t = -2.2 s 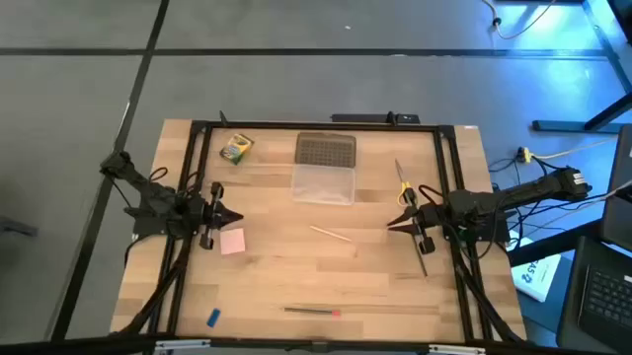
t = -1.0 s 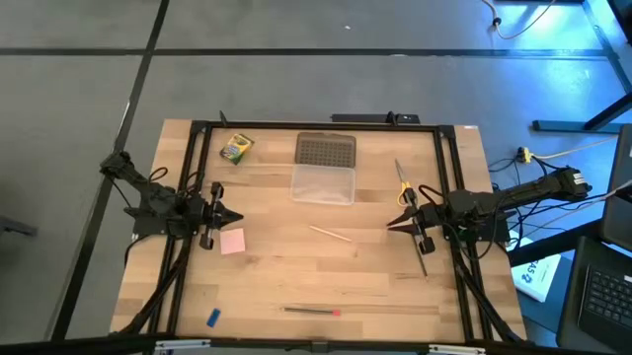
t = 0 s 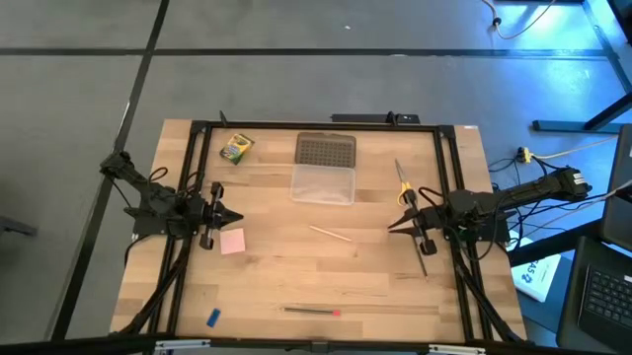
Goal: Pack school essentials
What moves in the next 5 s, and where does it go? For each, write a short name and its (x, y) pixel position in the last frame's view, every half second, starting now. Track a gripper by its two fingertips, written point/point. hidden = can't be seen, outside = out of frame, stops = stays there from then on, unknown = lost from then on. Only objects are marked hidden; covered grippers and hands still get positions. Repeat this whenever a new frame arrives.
robot's left gripper: (243, 218)/(243, 218) (241, 214)/(241, 214) (237, 207)/(237, 207) (243, 224)/(243, 224) (255, 241)/(255, 241) (258, 234)/(258, 237) (263, 221)/(265, 230) (290, 230)/(289, 240) (315, 230)/(313, 239) (314, 226)/(312, 233) (313, 225)/(311, 232)

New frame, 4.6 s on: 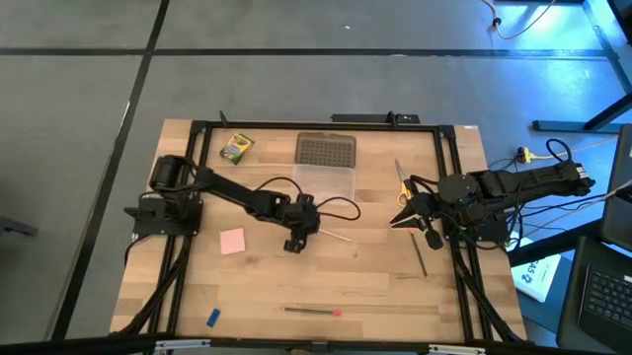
pale wooden pencil: (330, 234) (330, 234) (330, 234) (330, 234) (330, 234) (332, 233) (330, 224) (328, 212) (325, 189) (325, 183) (326, 179)
robot's left gripper: (314, 225)/(312, 233) (313, 225)/(311, 233) (313, 225)/(311, 232) (312, 224)/(311, 232) (311, 228)/(311, 232) (311, 231)/(311, 231) (312, 231)/(312, 231) (314, 218)/(314, 218) (310, 184)/(310, 184) stops

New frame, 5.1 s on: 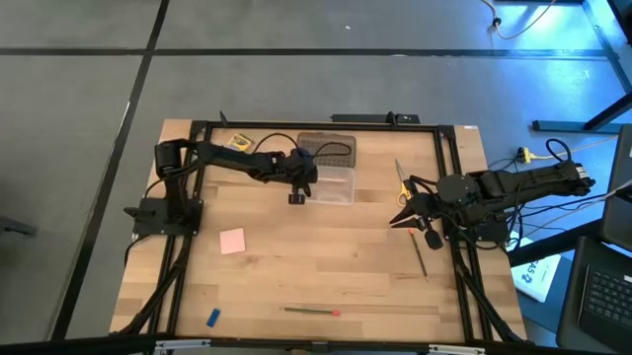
pale wooden pencil: (327, 179) (326, 179) (324, 178) (323, 180) (320, 188) (317, 199) stops
clear pencil case with gray lid: (324, 169) (324, 169) (325, 169) (324, 171) (321, 178) (317, 190) stops
robot's left gripper: (310, 178)/(310, 179) (310, 176)/(310, 178) (313, 176)/(313, 181) (311, 191)/(311, 196) (313, 206)/(312, 211) (312, 221)/(312, 226) (303, 202)/(304, 207) (268, 187)/(271, 191) stops
robot's right gripper: (392, 227)/(390, 224) (392, 227)/(390, 224) (392, 227)/(390, 224) (392, 227)/(390, 224) (392, 227)/(390, 224) (392, 227)/(390, 224) (391, 227)/(390, 224) (393, 211)/(393, 209) (415, 203)/(415, 203) (400, 201)/(405, 197) (400, 205)/(408, 201)

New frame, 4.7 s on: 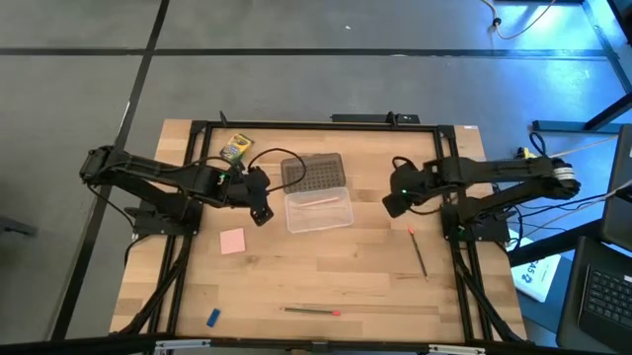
yellow-handled scissors: (405, 185) (405, 185) (405, 185) (405, 185) (403, 185) (389, 184) (372, 183) (355, 182) (334, 200) (324, 208) (323, 207)
robot's right gripper: (397, 202)/(405, 198) (400, 203)/(407, 200) (397, 200)/(404, 198) (395, 205)/(402, 202) (397, 205)/(399, 203) (398, 203)/(398, 202) (391, 204)/(392, 203) (371, 206)/(371, 204) (351, 217)/(351, 215) (344, 223)/(343, 222) (344, 222)/(343, 220)

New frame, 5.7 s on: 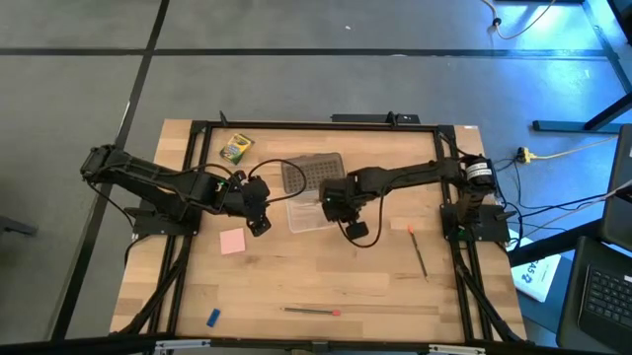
robot's left gripper: (266, 200)/(269, 204) (266, 200)/(269, 204) (266, 200)/(269, 204) (266, 200)/(269, 204) (266, 200)/(269, 204) (265, 194)/(268, 198) (245, 159)/(249, 162) (230, 145)/(234, 147) (228, 146)/(232, 148) (229, 150)/(232, 153) (222, 147)/(237, 157)
robot's right gripper: (341, 218)/(340, 216) (341, 214)/(340, 212) (342, 218)/(341, 216) (341, 219)/(341, 218) (342, 221)/(340, 216) (336, 209)/(335, 204) (335, 186)/(334, 180) (320, 155)/(321, 149) stops

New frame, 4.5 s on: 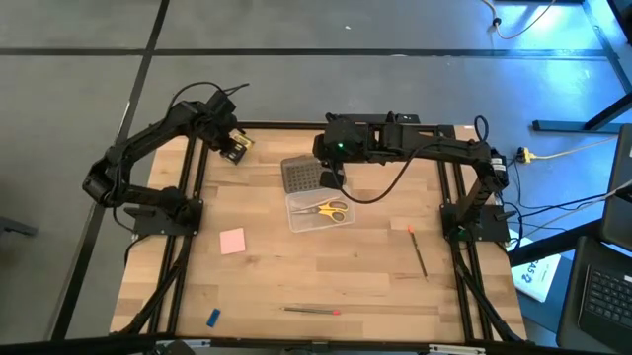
robot's left gripper: (229, 150)/(232, 153) (222, 147)/(237, 157) (226, 143)/(243, 153) stops
robot's right gripper: (316, 155)/(317, 149) (316, 155)/(317, 149) (316, 155)/(317, 149) (316, 155)/(317, 149) (316, 155)/(317, 149) (316, 155)/(317, 149) (310, 155)/(310, 149) (296, 141)/(296, 134) (291, 147)/(290, 141) stops

